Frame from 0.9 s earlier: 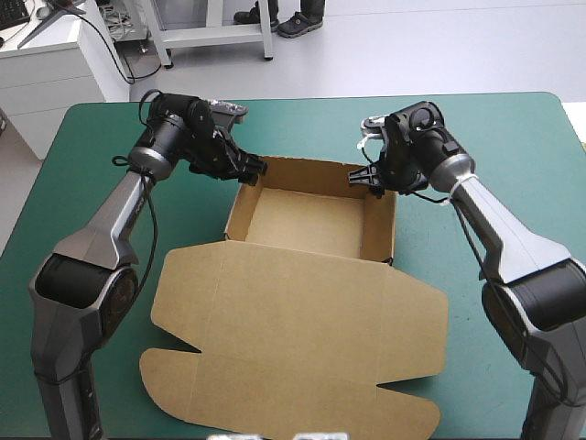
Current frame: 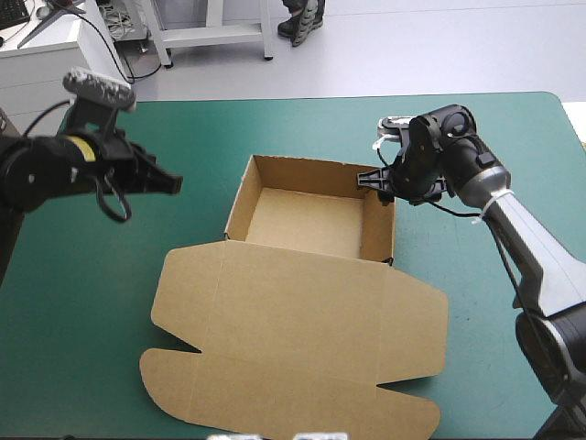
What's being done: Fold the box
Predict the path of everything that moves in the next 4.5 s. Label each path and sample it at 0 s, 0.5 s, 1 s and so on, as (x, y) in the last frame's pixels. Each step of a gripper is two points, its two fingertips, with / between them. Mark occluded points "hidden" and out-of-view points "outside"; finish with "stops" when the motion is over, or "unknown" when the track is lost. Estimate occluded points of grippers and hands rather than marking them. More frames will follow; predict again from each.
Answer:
brown cardboard box with open lid: (299, 307) (299, 307) (322, 305) (372, 295) (475, 277) (495, 278) stops
left gripper: (152, 159)/(154, 163) (143, 305)/(144, 310) (139, 344)/(141, 348) (136, 373)/(138, 377) stops
right gripper: (384, 204)/(390, 203) (374, 224)/(401, 224) (395, 217)/(411, 217) (449, 208)/(456, 207) (563, 208)/(566, 208) (584, 214)/(584, 218) (584, 206)/(584, 213) (569, 208)/(575, 214) (520, 296)/(528, 295) (485, 362)/(490, 358)

